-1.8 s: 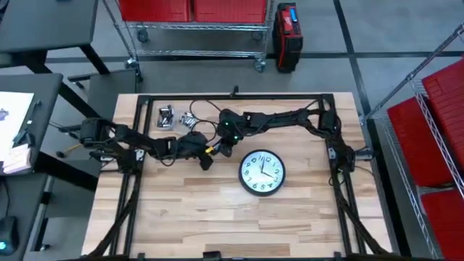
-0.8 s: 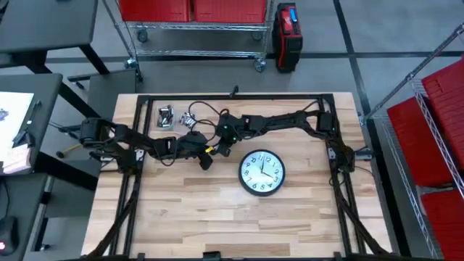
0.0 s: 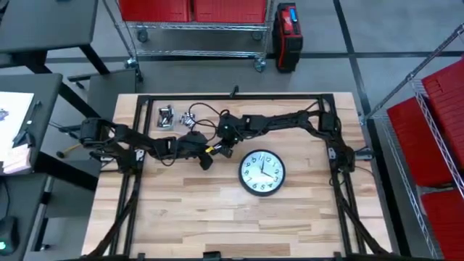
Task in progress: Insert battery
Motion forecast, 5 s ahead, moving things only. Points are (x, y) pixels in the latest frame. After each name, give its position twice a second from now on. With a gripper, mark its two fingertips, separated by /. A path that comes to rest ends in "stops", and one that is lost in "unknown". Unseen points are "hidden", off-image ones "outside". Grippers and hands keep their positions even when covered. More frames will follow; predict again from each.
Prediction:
left gripper: (215, 154)/(211, 148) (215, 154)/(211, 148) (215, 154)/(211, 148) (215, 154)/(211, 148) (215, 154)/(211, 148) (217, 153)/(214, 148) (219, 152)/(217, 147) (220, 150)/(219, 147) (220, 148)/(219, 144) (205, 143)/(206, 139) (199, 181)/(201, 173)
right gripper: (217, 146)/(218, 149) (217, 146)/(218, 149) (218, 146)/(219, 149) (219, 146)/(220, 149) (220, 146)/(221, 149) (220, 146)/(221, 149) (220, 146)/(222, 149) (221, 146)/(222, 149) (221, 146)/(223, 149) (233, 137)/(237, 141) (254, 151)/(257, 159)

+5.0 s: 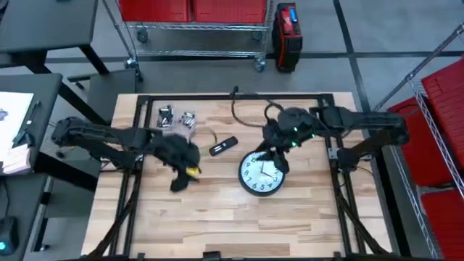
black battery cover: (212, 255) (212, 255) hidden hidden hidden hidden hidden hidden (241, 165) (252, 114) (263, 95)
left gripper: (199, 181)/(201, 173) (204, 233)/(210, 225) outside outside (208, 259)/(216, 252) (211, 257)/(215, 253) (218, 250)/(222, 246) (231, 222)/(232, 217) (242, 166)/(242, 162) (252, 110)/(252, 107) (264, 93)/(264, 89)
right gripper: (254, 151)/(257, 159) (284, 184)/(290, 196) (294, 196)/(297, 210) (293, 198)/(295, 210) (292, 199)/(293, 211) (292, 199)/(293, 211) (291, 198)/(293, 210) (291, 195)/(292, 207) (283, 170)/(283, 183) (265, 115)/(260, 129) (264, 98)/(255, 111)

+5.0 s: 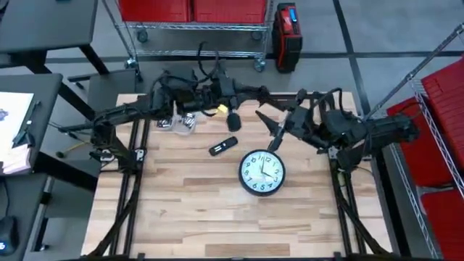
black battery cover: (263, 95) (264, 92) (264, 89) (261, 92) (257, 99) (254, 103) (253, 104) (239, 112) (223, 117) hidden hidden
left gripper: (264, 93)/(264, 89) (263, 91)/(262, 87) (259, 93)/(259, 88) (251, 100)/(252, 88) (252, 106)/(250, 93) (255, 111)/(253, 98) (252, 107)/(251, 102) (239, 113)/(238, 109) (217, 122)/(216, 119) (200, 131)/(200, 128) (197, 142)/(198, 138)
right gripper: (264, 98)/(255, 111) (268, 91)/(261, 100) (266, 88)/(265, 93) (264, 89)/(264, 93) (262, 96)/(263, 99) (259, 100)/(260, 103) (258, 101)/(259, 105) (269, 104)/(265, 109) (283, 99)/(279, 108) (281, 102)/(277, 112) (266, 111)/(262, 121)

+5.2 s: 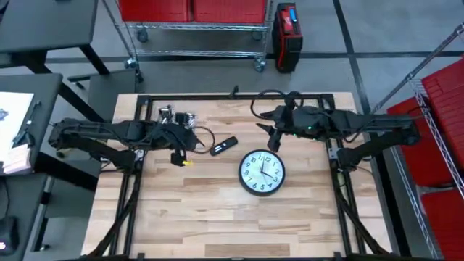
left gripper: (196, 146)/(196, 143) (201, 152)/(201, 148) (209, 154)/(209, 151) (210, 154)/(210, 150) stops

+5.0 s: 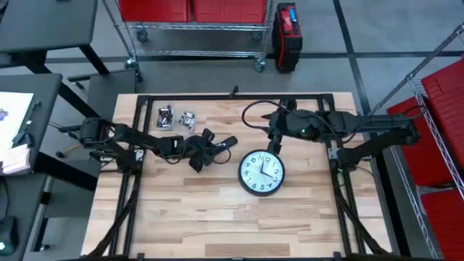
right gripper: (261, 117)/(257, 127) (261, 117)/(257, 127) (261, 117)/(258, 127) (261, 117)/(258, 127) (262, 117)/(258, 128) (262, 117)/(259, 128) (258, 121)/(258, 130) (250, 127)/(253, 133) (242, 133)/(245, 137) (234, 138)/(237, 141) (233, 139)/(236, 142)

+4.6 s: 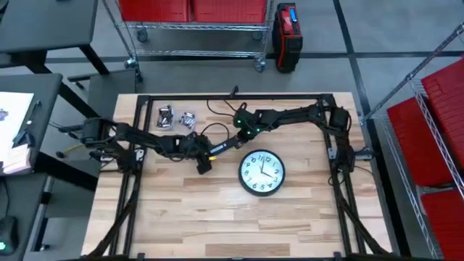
black remote control: (224, 146) (225, 146) (226, 146) (225, 146) (223, 145) (222, 144) (222, 144) (222, 144) (222, 145) (227, 147) (235, 154)
black battery cover: (210, 154) (212, 154) (215, 154) hidden hidden hidden hidden hidden hidden hidden (225, 162)
left gripper: (210, 156)/(208, 153) (212, 156)/(210, 153) (214, 156)/(212, 153) (216, 152)/(214, 147) (219, 149)/(215, 141) (223, 146)/(217, 137) (227, 145)/(220, 136) (226, 148)/(220, 140) (225, 148)/(220, 141) (229, 150)/(224, 145) (234, 158)/(230, 154)
right gripper: (233, 139)/(236, 142) (233, 139)/(236, 142) (233, 139)/(236, 142) (256, 138)/(259, 141) (279, 136)/(282, 139) (294, 140)/(293, 145) (295, 151)/(289, 159) (296, 157)/(290, 165) (294, 155)/(289, 164) (282, 149)/(280, 161) (261, 143)/(263, 159)

